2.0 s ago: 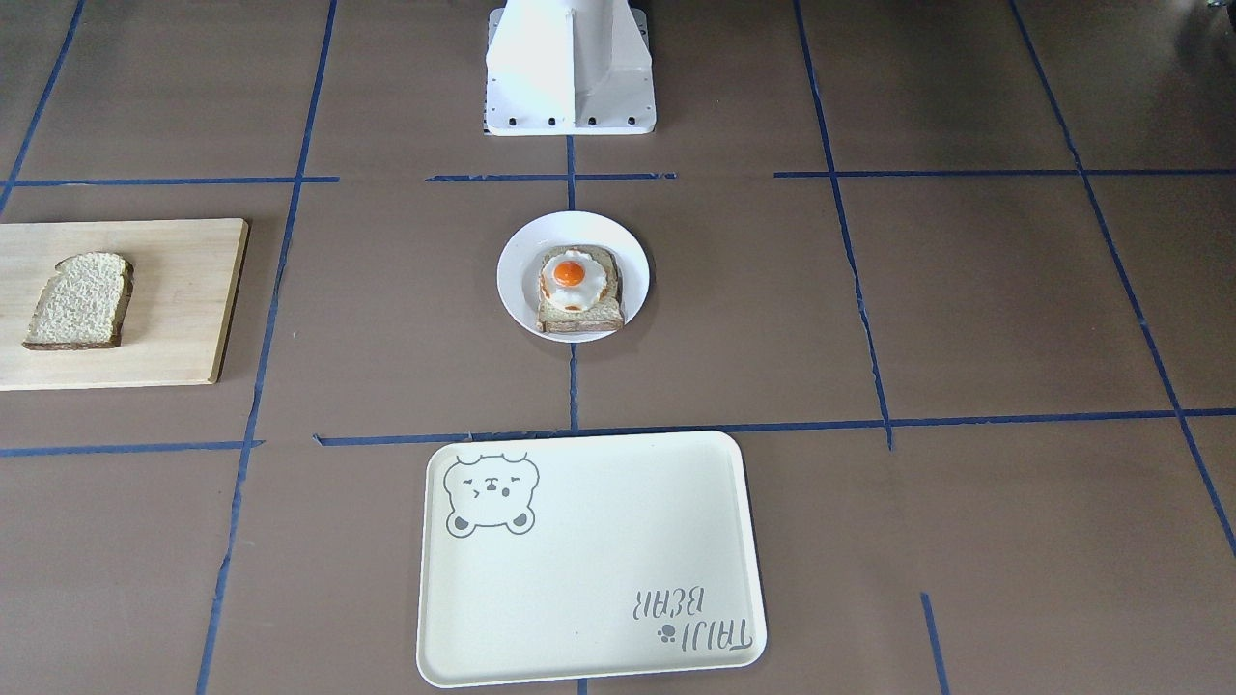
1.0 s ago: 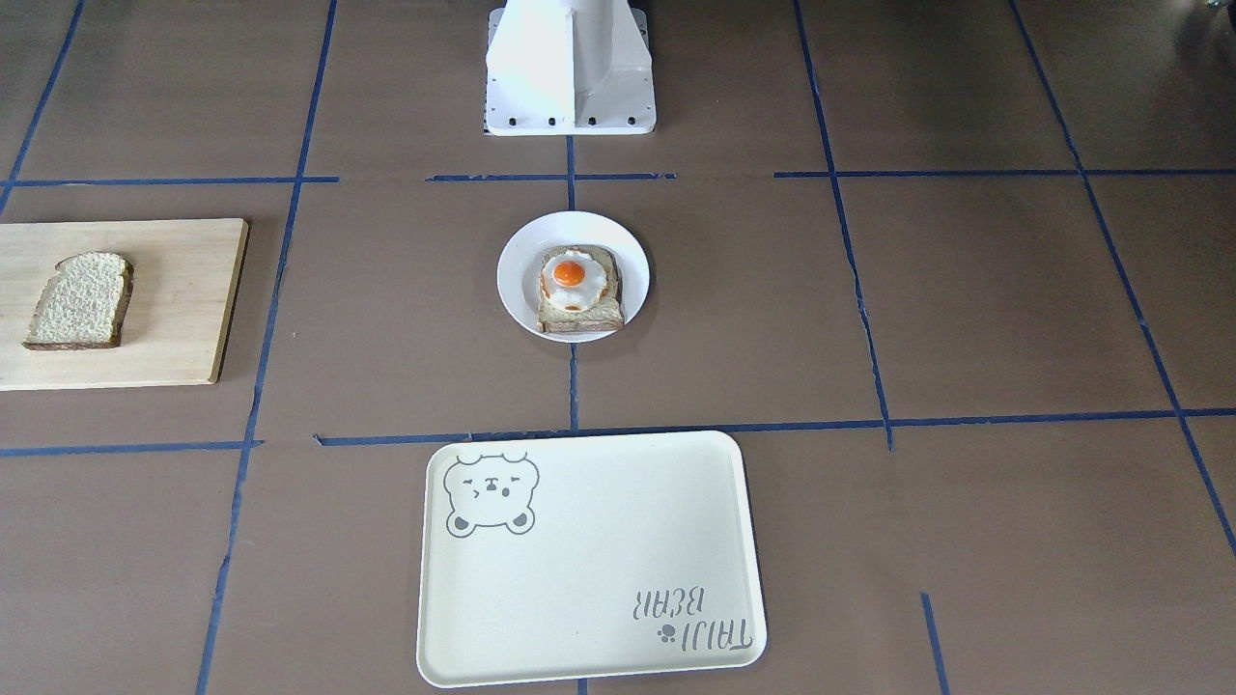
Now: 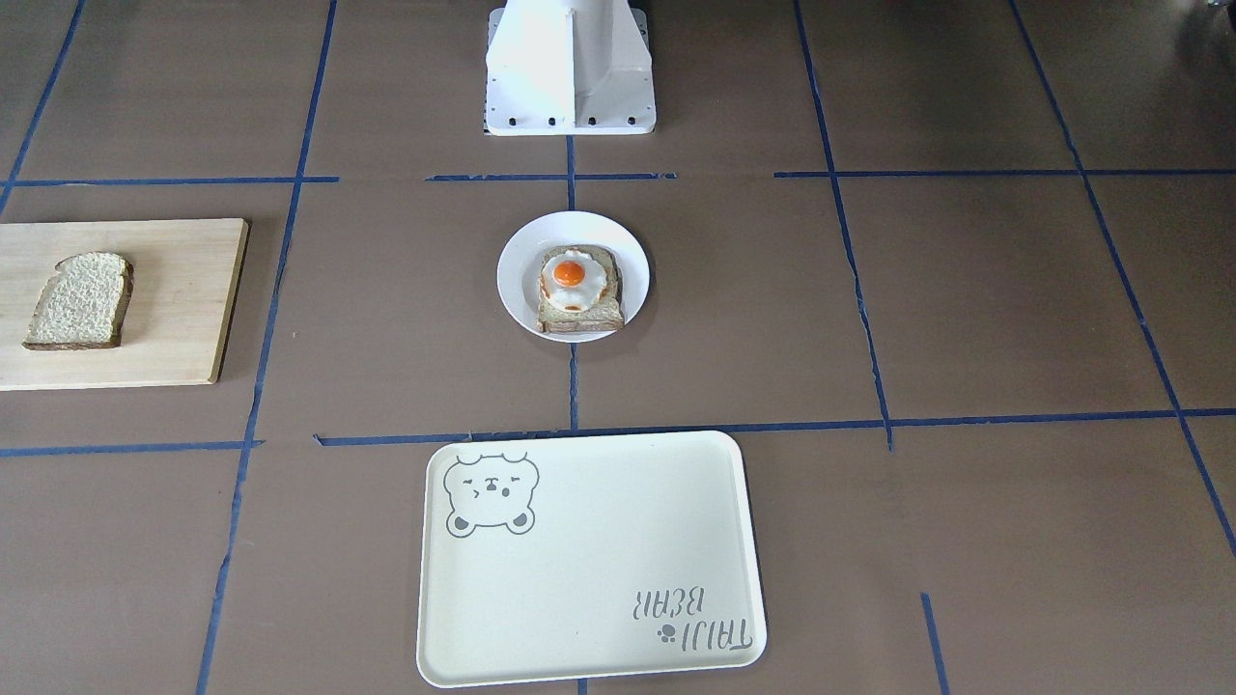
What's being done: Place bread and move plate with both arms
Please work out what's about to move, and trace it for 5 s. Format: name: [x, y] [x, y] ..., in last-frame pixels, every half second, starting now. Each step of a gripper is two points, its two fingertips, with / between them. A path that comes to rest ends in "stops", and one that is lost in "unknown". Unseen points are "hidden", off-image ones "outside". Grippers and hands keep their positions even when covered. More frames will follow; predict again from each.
robot's right gripper: outside outside outside [8, 296]/outside [51, 301]/outside [58, 305]/[10, 308] [63, 307]/[19, 309] [63, 308]/[22, 310] [50, 311]/[34, 312] [45, 311]/[40, 311] [51, 308]/[46, 308]

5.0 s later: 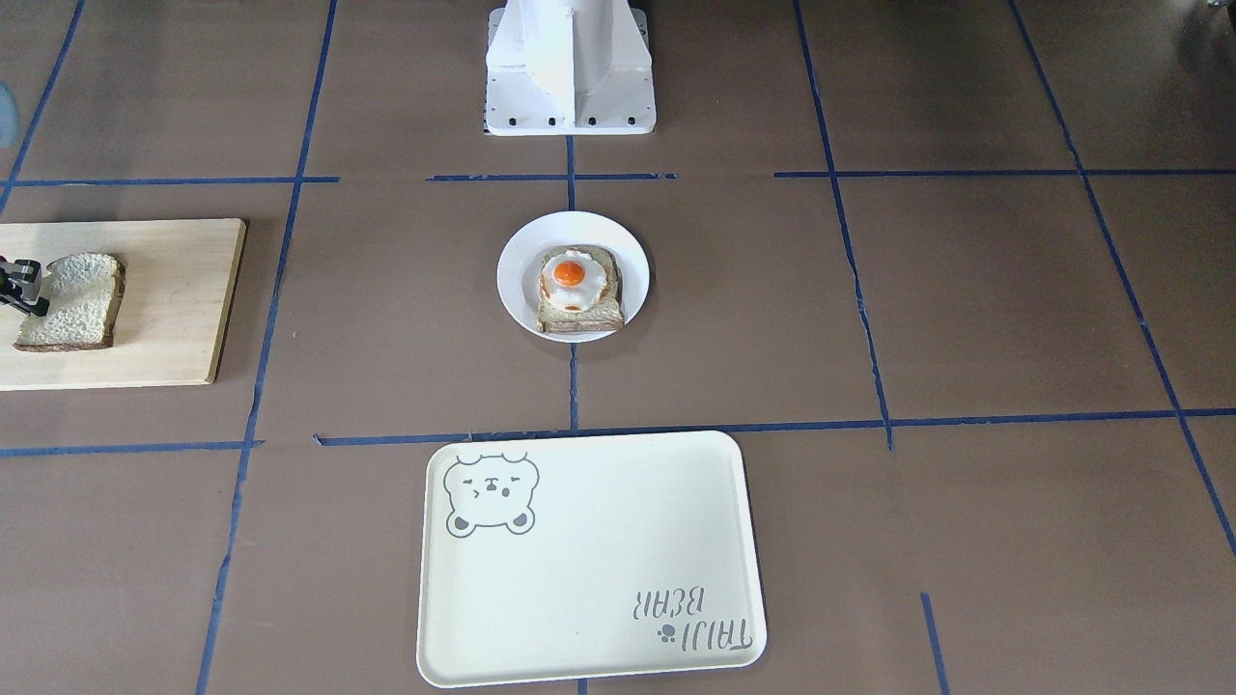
plain bread slice: [73, 303] [92, 293] [158, 289] [325, 299] [486, 285] [567, 267] stops
robot's left gripper: outside outside outside outside outside outside outside outside outside outside outside/[1195, 241]
robot's right gripper: [51, 308]/[47, 308] [53, 294]/[49, 295] [80, 293]/[77, 294] [257, 306]/[254, 307] [481, 283]/[478, 284] [544, 256]/[541, 257] [545, 257]/[543, 258] [539, 266]/[536, 266] [553, 265]/[522, 272] [537, 282]/[477, 292] [438, 320]/[366, 324]

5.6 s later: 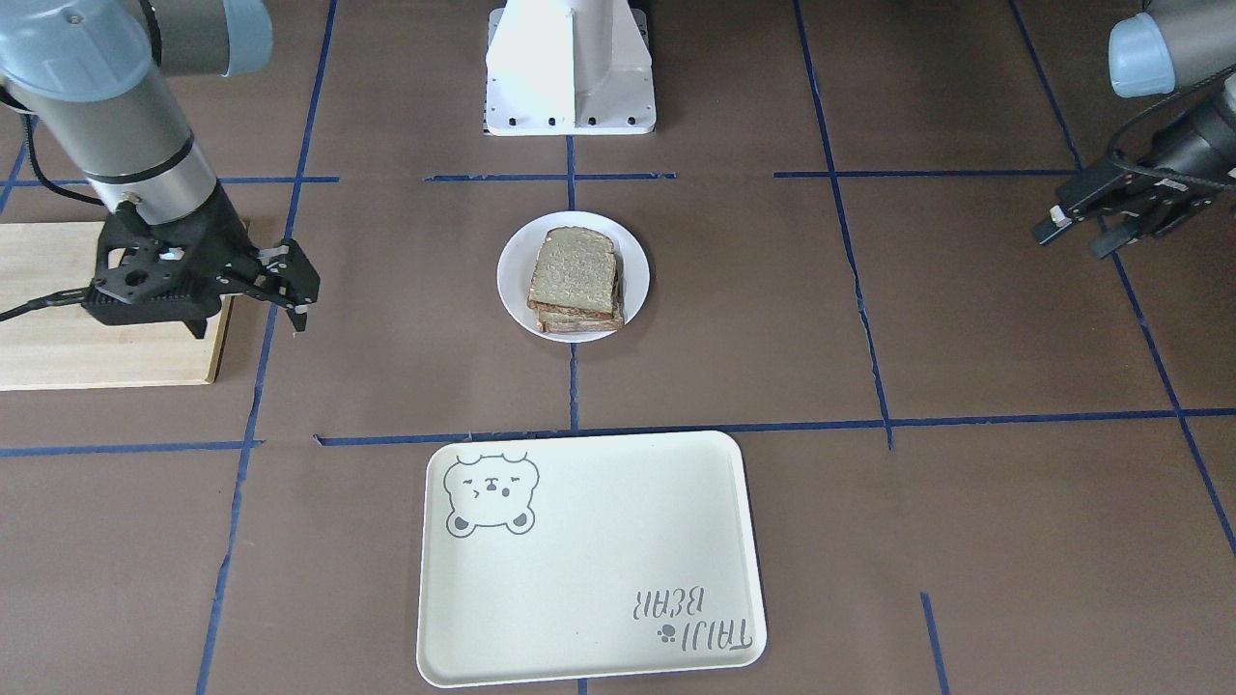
robot's left gripper: [1069, 265]/[1019, 252] [935, 279]/[897, 266] [815, 257]/[792, 241] [729, 256]/[709, 244] [667, 258]/[649, 249] [653, 265]/[635, 259] [638, 266]/[623, 261] [630, 268]/[616, 264] [620, 268]/[606, 264] [610, 263]/[604, 261] [600, 252]/[598, 251]
robot's right gripper: [278, 326]/[185, 334] [161, 323]/[62, 341] [139, 320]/[41, 340] [111, 312]/[15, 332] outside outside outside outside outside outside outside

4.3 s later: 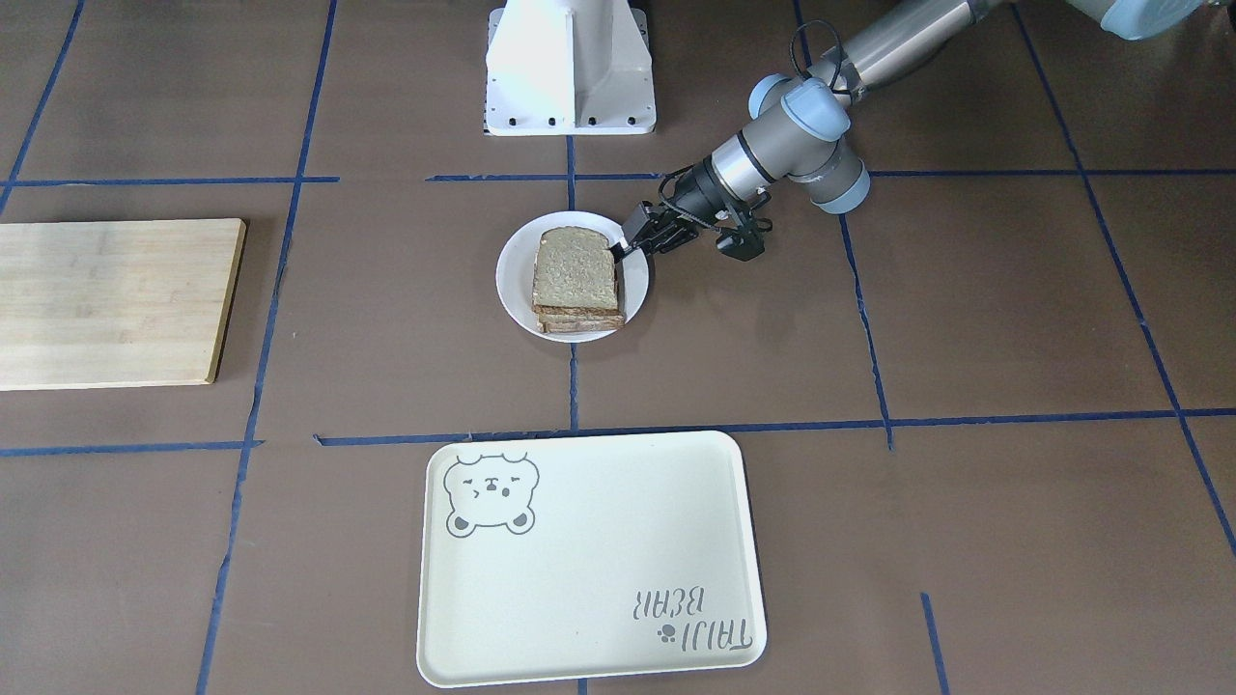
plain bread slice: [575, 272] [568, 274] [561, 280] [585, 352] [592, 481] [597, 543] stops
round white plate: [572, 276] [566, 278] [561, 283] [580, 352] [588, 474] [593, 536] [598, 542] stops
bread slice with fried egg: [579, 290] [572, 294] [567, 301] [593, 373] [603, 497] [607, 558] stops
robot's left gripper: [615, 265]/[603, 262] [603, 256]/[601, 255] [600, 258]/[598, 257] [620, 330]/[619, 330] [620, 456]/[619, 457] [604, 491]/[602, 493] [616, 491]/[611, 499] [721, 474]/[700, 506] [912, 446]/[874, 472] [1169, 400]/[1112, 409] outside

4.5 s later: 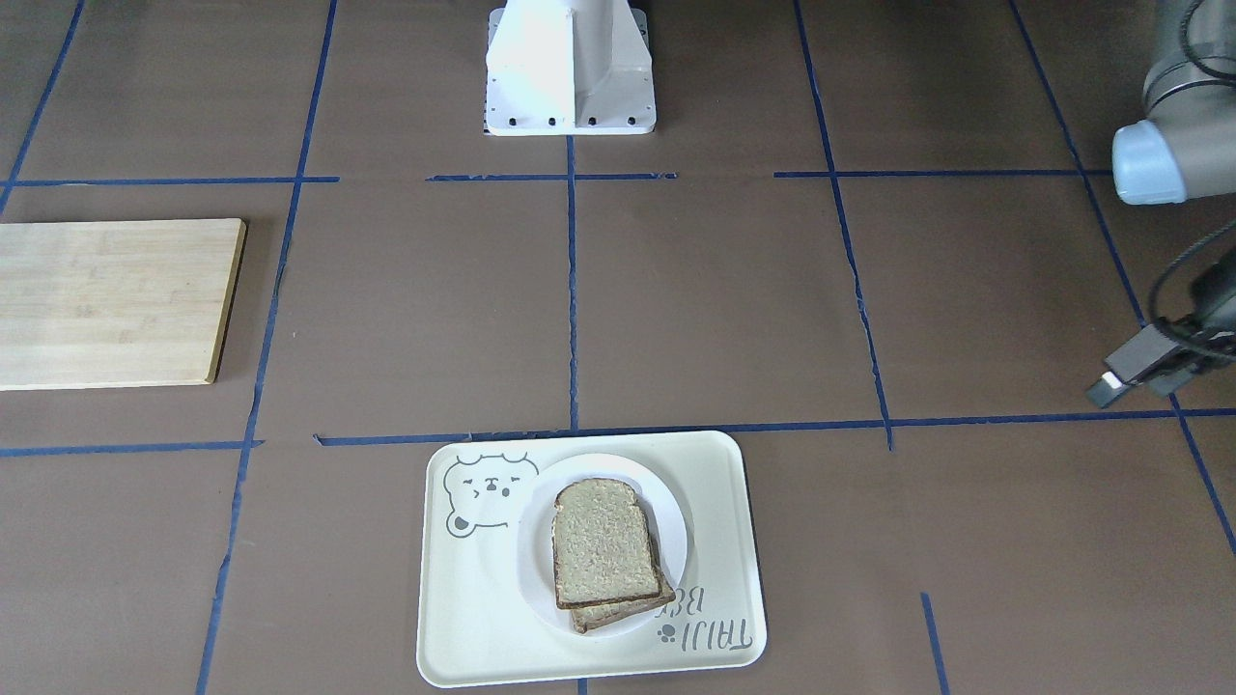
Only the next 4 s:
robot's left gripper: [1149, 403]/[1094, 412] outside outside outside outside stops

